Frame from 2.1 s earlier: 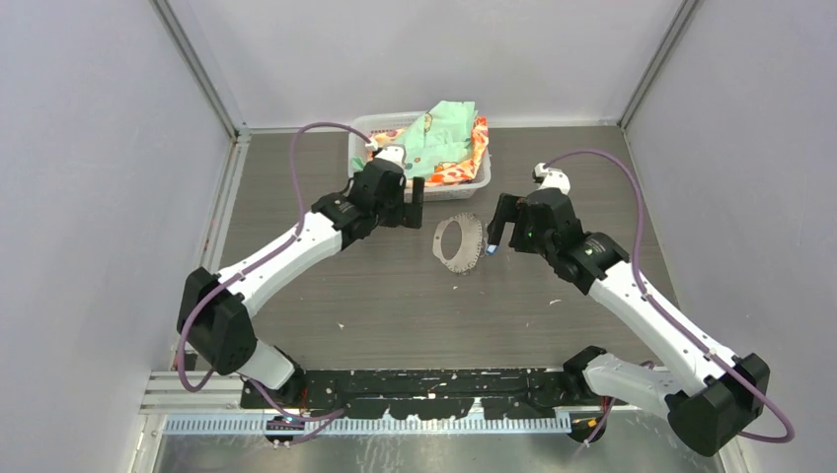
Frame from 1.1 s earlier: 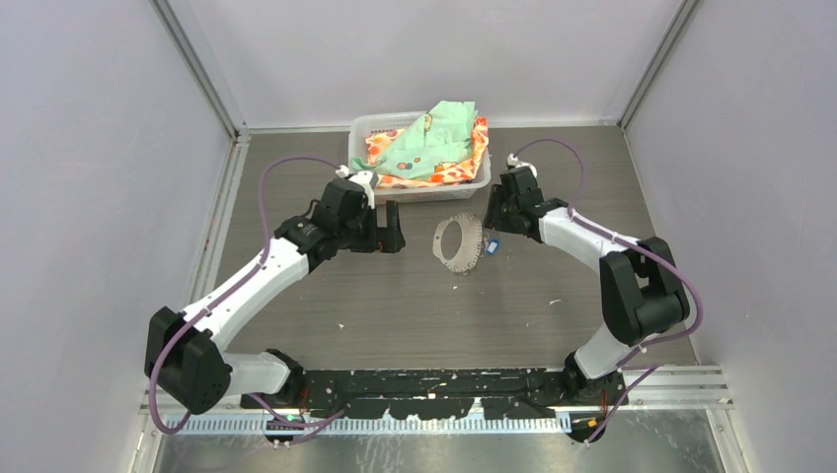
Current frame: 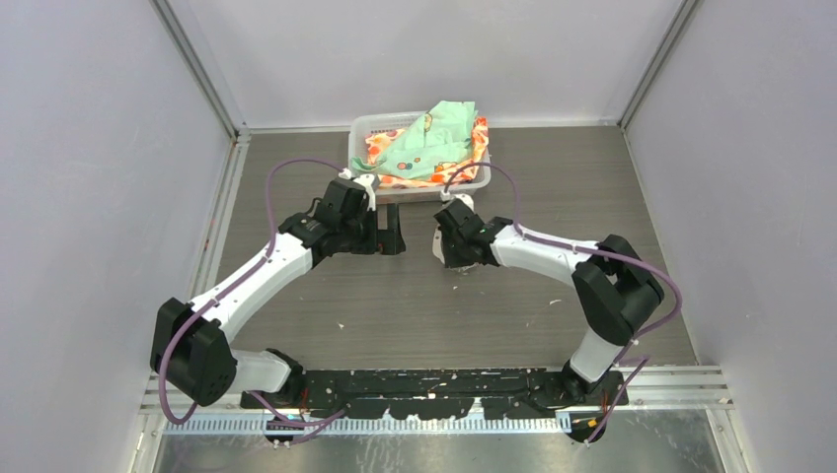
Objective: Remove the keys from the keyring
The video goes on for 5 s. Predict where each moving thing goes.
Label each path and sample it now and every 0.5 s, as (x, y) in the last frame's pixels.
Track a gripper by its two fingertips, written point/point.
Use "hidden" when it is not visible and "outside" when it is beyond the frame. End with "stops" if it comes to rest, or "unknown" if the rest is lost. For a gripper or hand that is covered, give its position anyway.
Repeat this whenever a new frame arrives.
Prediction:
oval perforated metal keyring plate: (456, 243) (456, 243) (456, 243) (457, 243) (452, 246) (444, 255) (449, 262) (443, 258) (430, 256) (422, 253) (419, 246)
blue key tag: hidden hidden hidden hidden (480, 262) (455, 272) (450, 266) (444, 257) (431, 255) (423, 257) (419, 259)
robot's left gripper: (368, 246)/(404, 247) (370, 248)/(405, 248) (369, 247)/(405, 248) (370, 248)/(405, 249) (371, 248)/(406, 249) (375, 256)/(409, 255) (384, 260)/(410, 243) (402, 262)/(403, 225) (409, 275)/(406, 237) (413, 267)/(409, 233) (415, 252)/(413, 238)
robot's right gripper: (450, 260)/(455, 260) (488, 252)/(499, 252) (484, 245)/(490, 244) (478, 244)/(486, 243) (474, 244)/(474, 244) (460, 267)/(460, 267) (460, 244)/(460, 244) (453, 236)/(453, 236) (440, 233)/(440, 233) (426, 237)/(426, 237) (421, 239)/(421, 239)

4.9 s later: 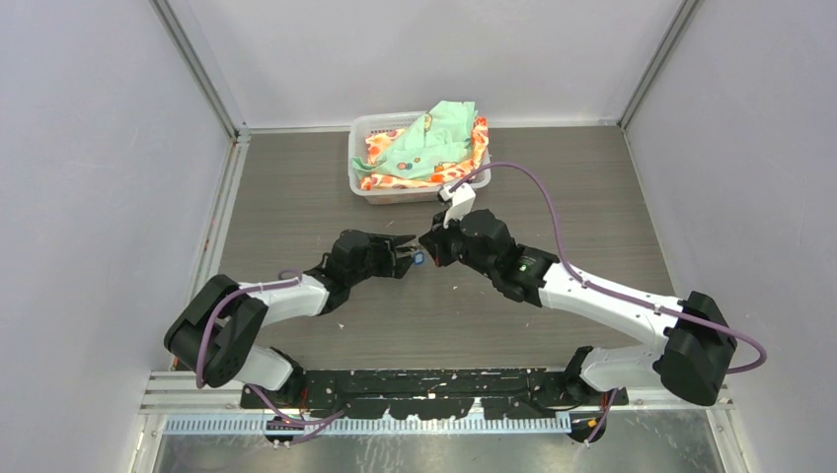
oval perforated metal keyring plate: (418, 247) (421, 207) (430, 156) (445, 155) stops
blue key tag: (418, 259) (416, 235) (414, 200) (426, 208) (425, 205) (424, 203) (422, 204) (421, 204) (421, 205) stops
robot's left gripper: (415, 254)/(413, 237) (405, 219)/(405, 217) (408, 136)/(409, 135) (423, 135)/(424, 134) (422, 130)/(423, 129) (420, 130)/(421, 129) (412, 129)/(413, 128) (406, 127)/(406, 126) (407, 129)/(407, 127) stops
robot's right gripper: (421, 239)/(421, 239) (431, 243)/(431, 243) (428, 221)/(451, 202) (418, 235)/(441, 206) (405, 226)/(432, 198) (410, 214)/(437, 191) (434, 211)/(454, 190) (438, 195)/(447, 178) (428, 190)/(433, 180) (430, 184)/(430, 184) (436, 191)/(436, 191)

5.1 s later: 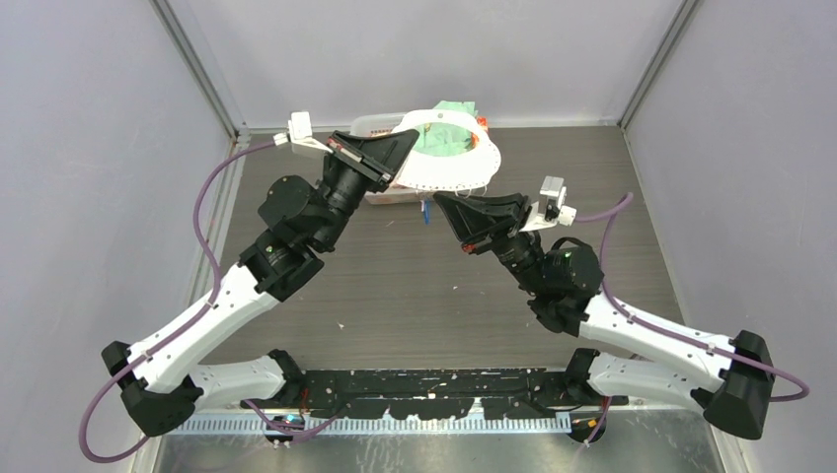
robot's right gripper: (437, 190)/(437, 190) (429, 209)/(429, 209) (431, 220)/(436, 215) (447, 204)/(452, 196) (444, 197)/(448, 187) (443, 191)/(446, 183) (444, 198)/(447, 189) (449, 188)/(451, 180) (439, 192)/(440, 184) (439, 189)/(440, 182) (435, 190)/(435, 190)

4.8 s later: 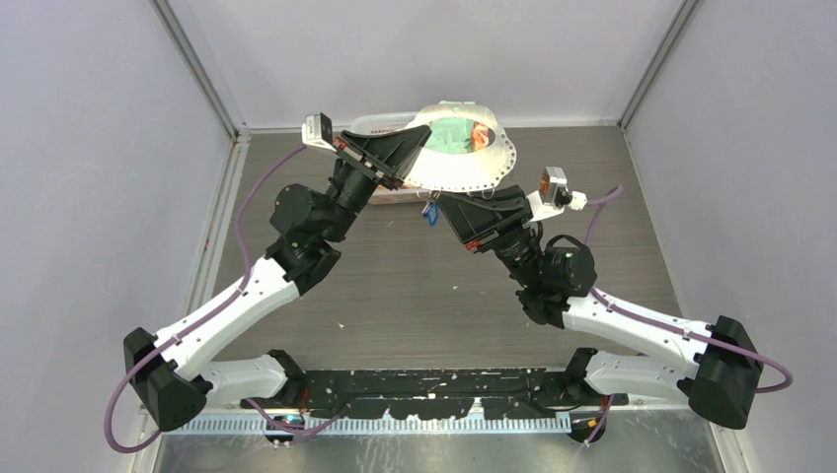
oval perforated metal keyring plate: (459, 149) (456, 155) (451, 158) (448, 182) (451, 167) (455, 147) (455, 145) (452, 137) (451, 130) (451, 133) (430, 144)
blue key tag: (432, 214) (429, 214) (427, 213) (426, 229) (430, 221) (432, 211) (428, 215) (433, 204) (435, 195) (434, 193) (424, 193)
robot's left gripper: (427, 127)/(427, 126) (429, 135)/(428, 133) (426, 135)/(427, 134) (434, 165)/(436, 165) (419, 144)/(419, 144) (424, 121)/(423, 122) (423, 121)/(422, 122) (417, 109)/(416, 109) (415, 108)/(414, 108) (417, 111)/(416, 111) (401, 126)/(403, 127)
robot's right gripper: (435, 191)/(435, 188) (439, 194)/(439, 194) (442, 196)/(442, 196) (444, 214)/(444, 214) (438, 242)/(455, 220) (434, 218)/(448, 195) (457, 182)/(451, 161) (443, 214)/(439, 186) (432, 206)/(433, 174) (418, 197)/(418, 190) (414, 198)/(414, 198)

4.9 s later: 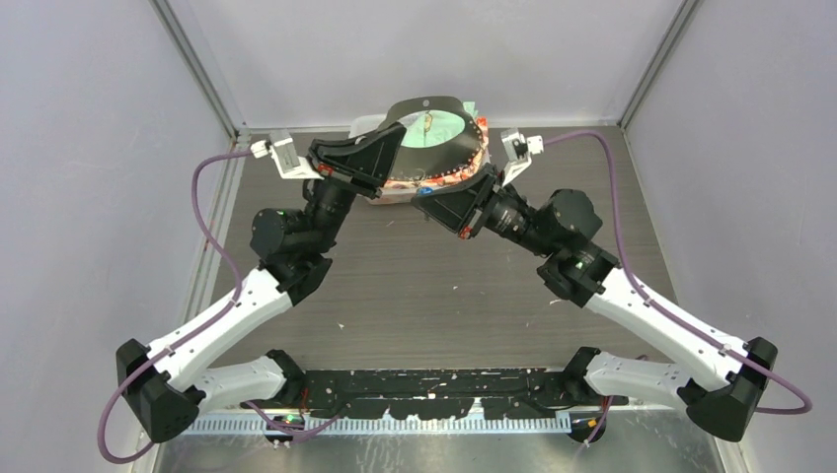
oval perforated metal keyring plate: (430, 141) (428, 162) (435, 185) (433, 262) (424, 259) (407, 216) (427, 189) (433, 186) (435, 182) (437, 180) (438, 173)
blue key tag: (425, 192) (419, 199) (452, 219) (452, 290) (454, 293) (422, 250) (446, 246) (447, 242) (447, 238) (441, 235) (451, 221)
robot's left gripper: (402, 124)/(403, 125) (412, 146)/(415, 148) (417, 175)/(419, 176) (418, 270)/(420, 270) (413, 272)/(414, 271) (397, 224)/(398, 224) (413, 203)/(414, 203) (417, 200)/(418, 200) (419, 198)/(420, 198) (421, 197)/(421, 198) (423, 188)/(423, 188)
robot's right gripper: (414, 196)/(414, 195) (411, 208)/(412, 208) (443, 202)/(444, 202) (448, 290)/(448, 290) (448, 295)/(448, 295) (445, 260)/(460, 254) (444, 231)/(453, 226) (455, 217)/(459, 214) (448, 219)/(452, 216) (449, 218)/(449, 218) (448, 224)/(448, 224)

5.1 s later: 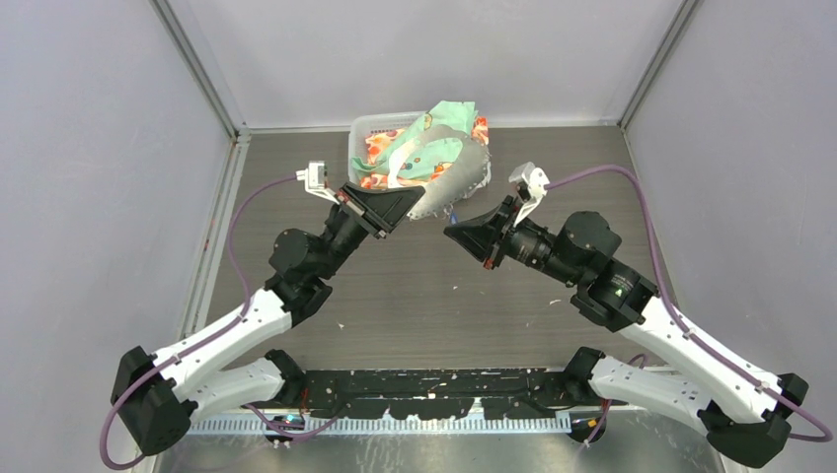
oval perforated metal keyring plate: (438, 172) (449, 176) (449, 169) (450, 160) (451, 152) (454, 162) (455, 160) (455, 153) (455, 152) (456, 153) (459, 158)
blue key tag: (452, 220) (459, 240) (456, 229) (457, 224) (457, 221) (450, 245) (451, 239) (455, 228) (448, 225) (452, 230) (456, 233)
robot's left gripper: (422, 187)/(422, 187) (430, 191)/(430, 192) (429, 186)/(429, 186) (429, 181)/(429, 182) (431, 166)/(429, 167) (430, 174)/(427, 175) (432, 172)/(429, 173) (432, 166)/(429, 167) (432, 166)/(429, 167) (433, 167)/(431, 168) (436, 171)/(434, 172)
robot's right gripper: (447, 226)/(447, 226) (457, 226)/(464, 216) (463, 205)/(463, 201) (467, 214)/(467, 209) (475, 203)/(472, 198) (484, 187)/(475, 178) (450, 209)/(445, 197) (457, 214)/(453, 200) (451, 209)/(448, 196) (462, 213)/(457, 195) (460, 207)/(455, 190)

